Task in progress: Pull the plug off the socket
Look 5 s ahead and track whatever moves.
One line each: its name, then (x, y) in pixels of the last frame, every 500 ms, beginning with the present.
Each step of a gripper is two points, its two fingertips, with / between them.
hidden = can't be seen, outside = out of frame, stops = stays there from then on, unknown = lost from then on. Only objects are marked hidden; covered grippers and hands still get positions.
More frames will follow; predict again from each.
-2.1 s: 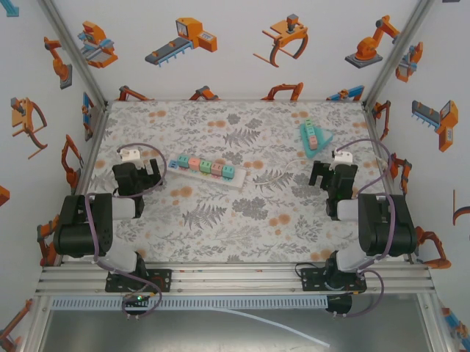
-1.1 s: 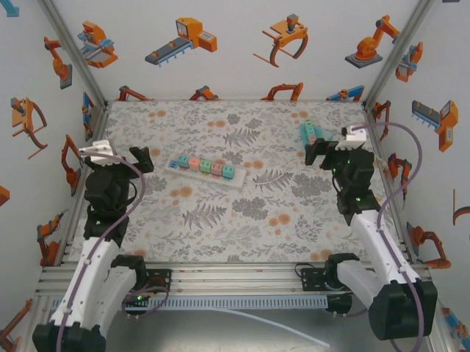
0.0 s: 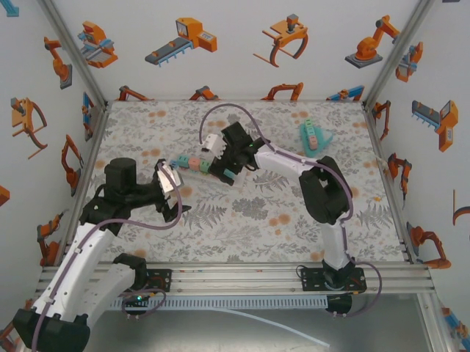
white power strip: (206, 172) (206, 171) (205, 171) (221, 190) (236, 202) stops
teal cube plug: (228, 172) (227, 173) (226, 173) (245, 189) (263, 199) (267, 200) (267, 200) (267, 200) (267, 200) (267, 199) (267, 194)
dusty pink cube plug: (217, 169) hidden hidden hidden hidden (254, 199) stops
green cube plug: (205, 166) (204, 166) (204, 166) (220, 186) (238, 198) (242, 199) stops
salmon cube plug: (194, 164) (193, 163) (193, 163) (209, 185) (226, 198) stops
teal cube plug: (183, 161) (182, 160) (182, 160) (197, 183) (214, 197) stops
robot's left gripper: (185, 173)/(195, 202) (183, 172)/(194, 200) (182, 171)/(193, 199) (181, 169)/(193, 196) (181, 162)/(195, 186) (171, 162)/(192, 162) (181, 181)/(198, 175) (191, 192)/(205, 188) (193, 195)/(204, 191) stops
robot's right gripper: (213, 174)/(224, 153) (208, 176)/(217, 156) (210, 179)/(217, 163) (226, 196)/(229, 181) (249, 212)/(251, 193) (244, 194)/(248, 169) (263, 198)/(270, 174) (258, 200)/(261, 185) (253, 201)/(255, 190) (250, 199)/(251, 191) (251, 197)/(252, 188)

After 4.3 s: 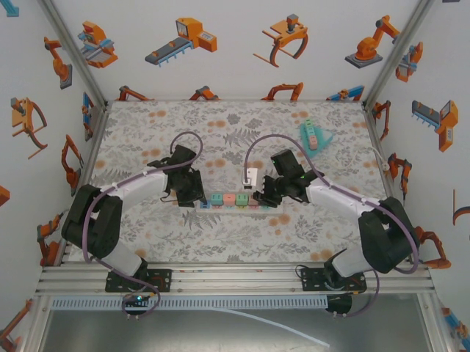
teal cube plug: (267, 200) (267, 197) (267, 191) (271, 190) (270, 207) (269, 224) (269, 234) stops
robot's left gripper: (193, 195)/(203, 191) (192, 195)/(203, 191) (188, 194)/(202, 190) (183, 167)/(201, 163) (192, 169)/(209, 186) (217, 193)/(222, 219) (220, 187)/(226, 215) (209, 172)/(226, 193) (179, 164)/(204, 164) (180, 182)/(200, 178) (192, 189)/(205, 186)
robot's right gripper: (250, 199)/(252, 191) (251, 197)/(252, 188) (253, 188)/(255, 179) (272, 169)/(279, 169) (280, 206)/(285, 210) (272, 210)/(279, 216) (279, 206)/(289, 212) (275, 191)/(289, 182) (251, 204)/(254, 187) (245, 205)/(246, 193) (243, 202)/(243, 193)

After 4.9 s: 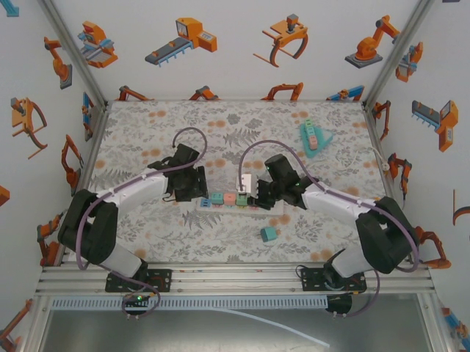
dusty pink cube plug: (254, 199) (254, 199) (254, 199) (254, 196) (260, 200) (270, 209) (280, 218) (285, 224) (285, 226) stops
robot's left gripper: (191, 188)/(205, 185) (192, 194)/(204, 191) (193, 193)/(204, 191) (194, 193)/(205, 191) (190, 193)/(202, 192) (193, 171)/(205, 170) (217, 171)/(225, 183) (234, 176)/(240, 205) (232, 176)/(239, 204) (216, 167)/(231, 192) (181, 160)/(207, 171)
robot's right gripper: (243, 202)/(244, 193) (242, 201)/(242, 193) (242, 202)/(242, 194) (242, 198)/(242, 190) (242, 188)/(245, 179) (258, 175)/(264, 172) (285, 198)/(290, 199) (289, 211)/(294, 215) (290, 212)/(297, 218) (296, 203)/(304, 210) (275, 177)/(286, 171)

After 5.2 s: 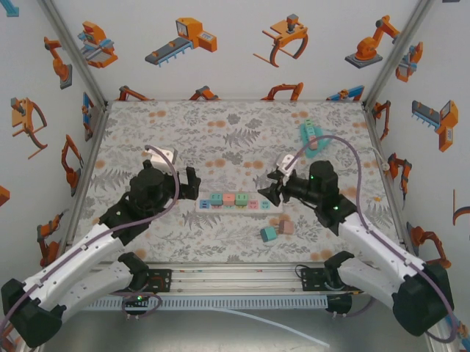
green cube plug: (241, 199) (241, 199) (241, 199) (241, 199) (240, 199) (240, 198) (237, 188) (250, 184) (256, 205) (255, 218) (252, 223)
robot's left gripper: (170, 163)/(197, 168) (167, 180)/(193, 176) (182, 190)/(201, 186) (189, 195)/(203, 193) (188, 195)/(201, 192) (187, 195)/(200, 192) (184, 195)/(198, 193) (183, 176)/(200, 176) (203, 170)/(219, 192) (216, 184)/(223, 214) (218, 186)/(223, 218)
robot's right gripper: (257, 182)/(264, 169) (232, 196)/(234, 181) (231, 202)/(232, 193) (231, 201)/(232, 193) (231, 200)/(231, 192) (230, 198)/(230, 190) (228, 190)/(229, 181) (246, 174)/(251, 168) (259, 191)/(264, 191) (254, 204)/(260, 205) (251, 209)/(257, 210)

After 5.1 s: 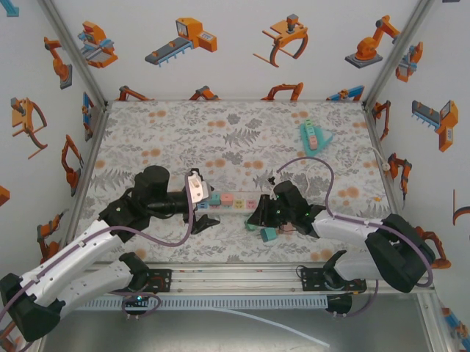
salmon cube plug: (227, 199) (227, 199) (227, 199) (227, 199) (227, 199) (227, 199) (227, 199) (226, 199) (226, 197) (224, 194) (221, 190)
robot's left gripper: (218, 186)/(223, 217) (217, 185)/(223, 215) (213, 181)/(223, 210) (193, 168)/(215, 187) (171, 172)/(196, 172) (178, 188)/(199, 183) (183, 193)/(200, 189) (185, 199)/(201, 194) (188, 198)/(202, 194) stops
robot's right gripper: (251, 209)/(257, 210) (254, 210)/(262, 212) (263, 203)/(272, 203) (259, 192)/(266, 182) (227, 190)/(230, 175) (217, 193)/(220, 181) (217, 197)/(219, 187) stops

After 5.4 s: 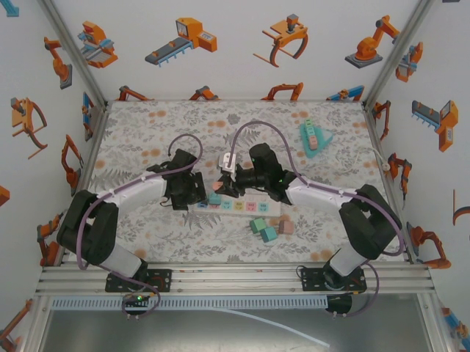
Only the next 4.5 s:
salmon cube plug: (220, 187) (231, 189) (243, 191) (239, 221) (235, 224) (236, 224) (239, 224) (241, 224) stops
robot's left gripper: (187, 197)/(203, 192) (183, 185)/(201, 182) (199, 173)/(212, 187) (204, 187)/(210, 217) (207, 190)/(212, 220) (208, 190)/(214, 219) (207, 188)/(214, 217) (197, 179)/(213, 203) (164, 174)/(186, 172) (167, 187)/(184, 178)
robot's right gripper: (211, 186)/(213, 177) (219, 169)/(223, 161) (244, 167)/(250, 166) (234, 205)/(240, 204) (228, 208)/(235, 206) (230, 209)/(237, 207) (236, 209)/(245, 207) (243, 200)/(252, 194) (221, 193)/(228, 174) (199, 190)/(206, 174)

